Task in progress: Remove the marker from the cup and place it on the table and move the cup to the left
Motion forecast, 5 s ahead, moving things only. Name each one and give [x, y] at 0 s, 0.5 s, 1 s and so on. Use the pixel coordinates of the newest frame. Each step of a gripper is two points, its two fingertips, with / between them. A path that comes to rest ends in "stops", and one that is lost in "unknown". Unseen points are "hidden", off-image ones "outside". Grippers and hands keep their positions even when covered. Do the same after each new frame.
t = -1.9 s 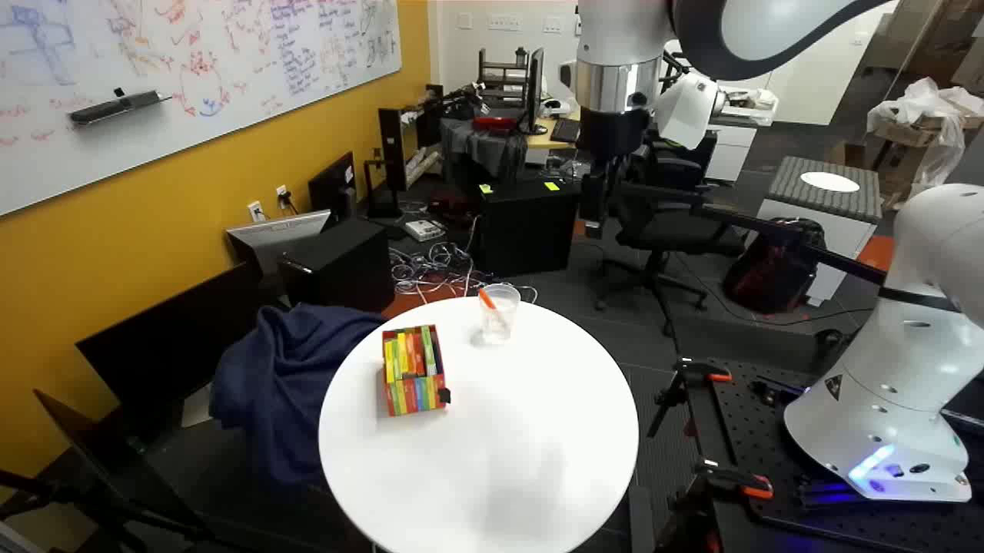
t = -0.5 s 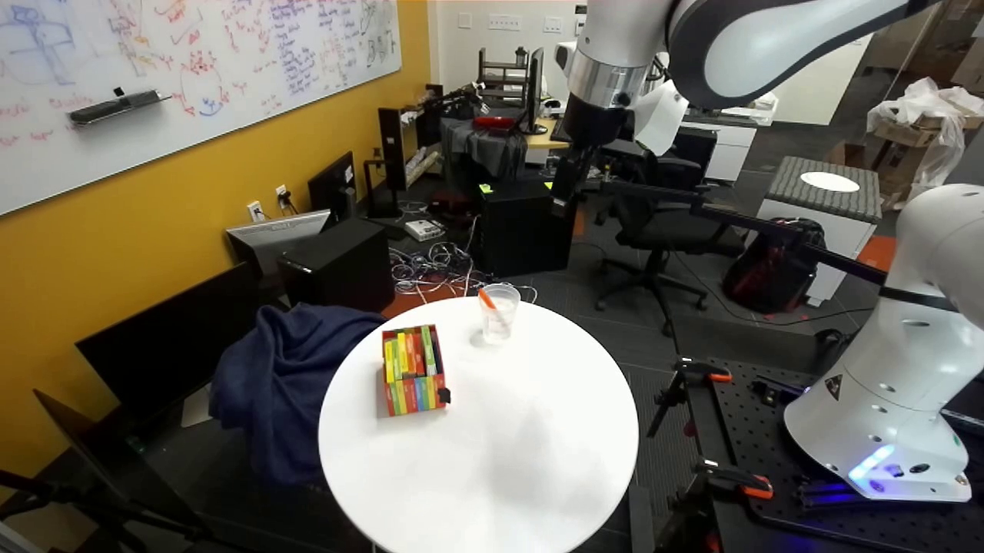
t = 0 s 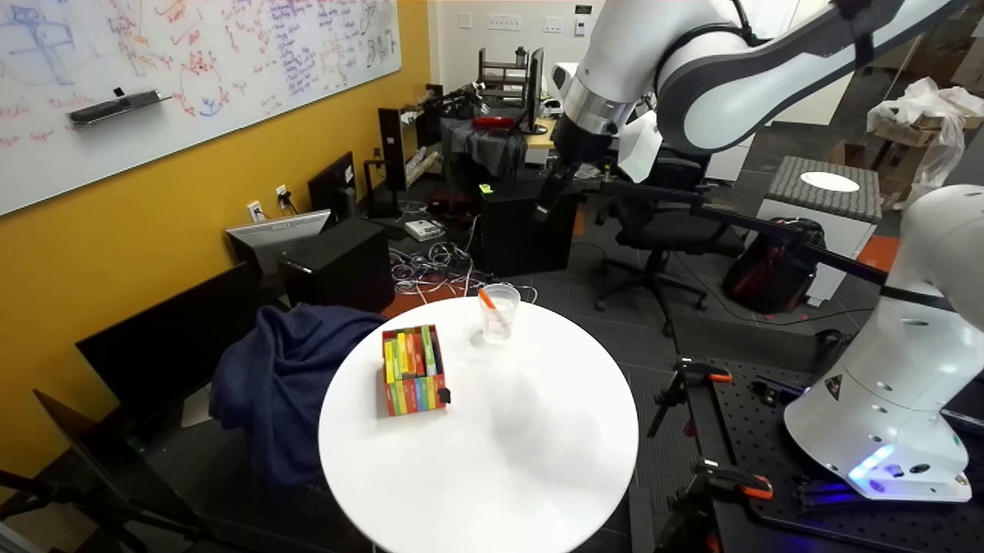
gripper: [556, 187]/[538, 216] [541, 205]/[529, 233] [541, 221]/[533, 250] [540, 225]/[532, 253] [527, 251]/[520, 278] [520, 260]/[513, 286] [512, 267]/[505, 290] [503, 279]/[498, 301] [503, 281]/[497, 301] [498, 281]/[493, 301] [497, 289]/[493, 306]

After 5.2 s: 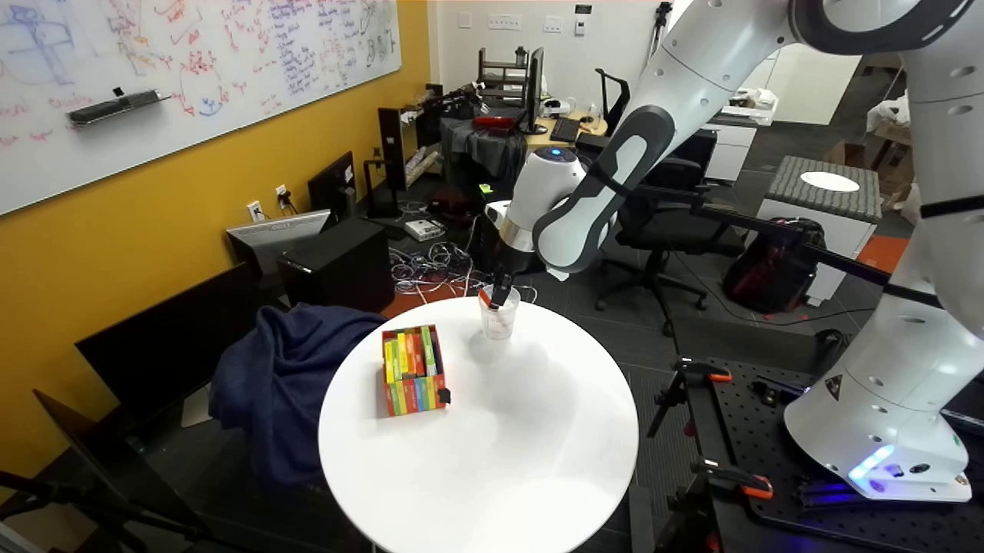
orange-capped marker: [494, 312] [494, 312] [491, 313] [489, 313] [489, 311] [497, 286] [490, 268] [471, 277] [452, 296] [441, 333] [444, 368]
gripper: [496, 291]/[493, 308] [491, 293]/[488, 309] [484, 301]/[482, 309] [480, 300]/[479, 306] [479, 295]/[479, 300] [493, 276]/[493, 282] [489, 255]/[488, 261] [469, 263]/[468, 270] [445, 279]/[445, 287] [426, 315]/[428, 323] [422, 353]/[425, 362]

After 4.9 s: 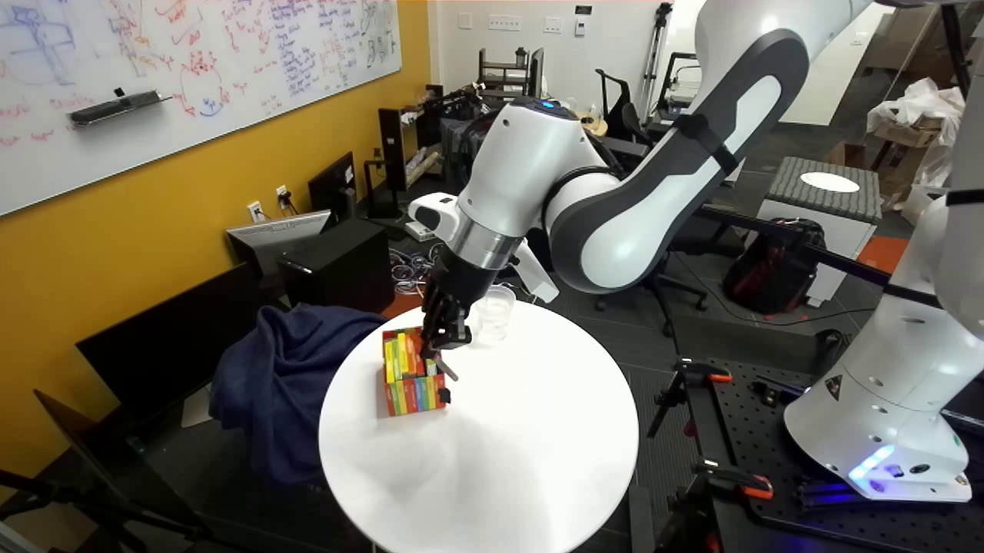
orange-capped marker: [440, 363] [457, 381] [474, 400] [472, 436] [466, 475] [469, 482] stops
gripper: [421, 344]/[424, 353] [436, 375]/[439, 384] [451, 392]/[453, 399] [455, 403]/[458, 411] [445, 397]/[455, 424] [437, 367]/[444, 409] [436, 333]/[434, 374] [466, 293]/[459, 328] [494, 269]/[487, 298] [506, 269]/[502, 298] [516, 275]/[516, 303]

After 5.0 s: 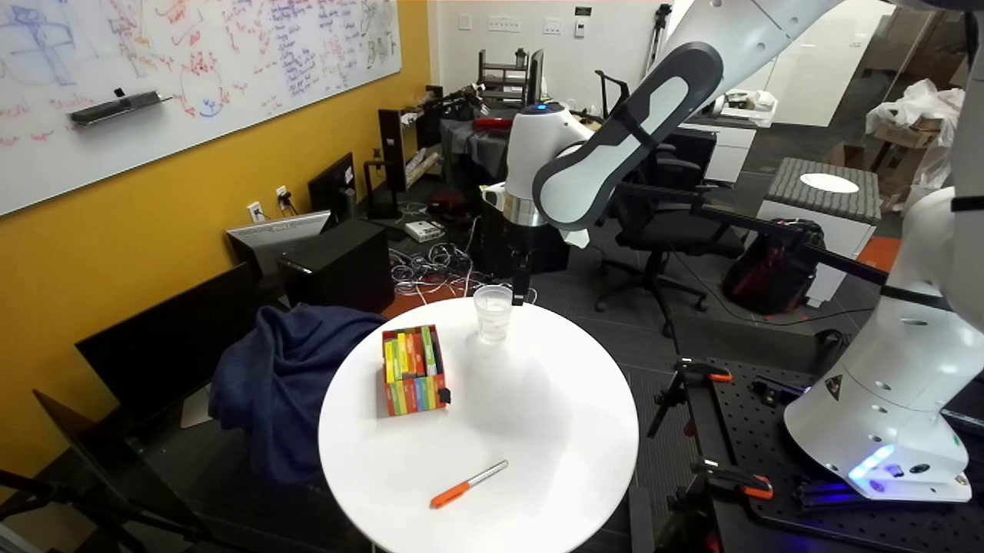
clear plastic cup: [492, 313] [492, 313] [492, 313] [492, 313] [492, 313] [491, 313] [489, 313] [493, 312] [497, 321] [498, 333] [490, 352]
gripper: [516, 275]/[516, 303] [509, 284]/[515, 312] [503, 293]/[512, 320] [494, 295]/[504, 322] [489, 299]/[499, 325] [490, 314]/[495, 329] [490, 316]/[490, 318] [496, 314]/[497, 315] [502, 319]/[502, 320] [499, 338]/[500, 339] [490, 359]/[490, 361]

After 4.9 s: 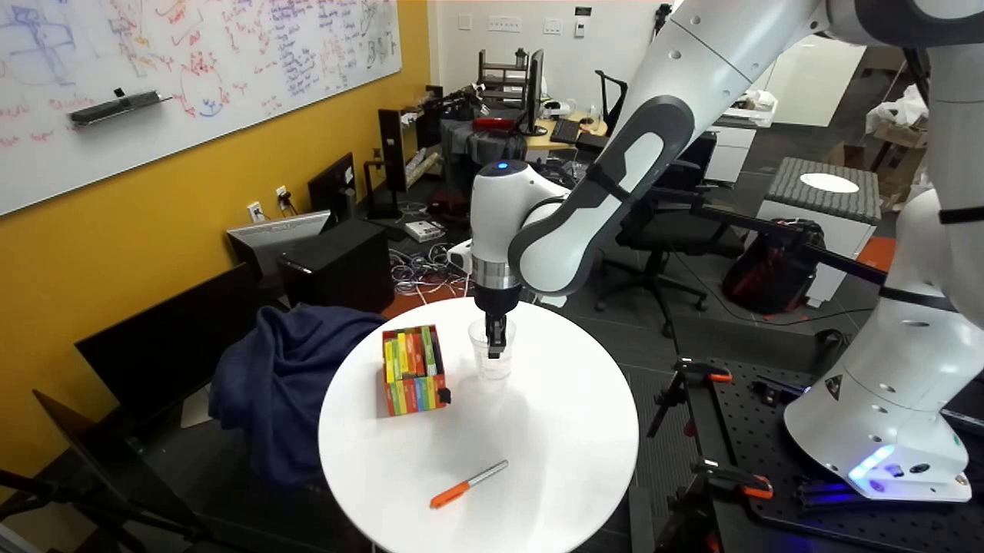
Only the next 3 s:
clear plastic cup: [492, 347] [486, 364] [485, 370] [485, 374] stops
gripper: [492, 354]/[492, 356] [486, 372]/[486, 374] [483, 378]/[484, 383] [481, 364]/[485, 393] [481, 355]/[485, 396] [483, 344]/[487, 385] [491, 319]/[494, 361]

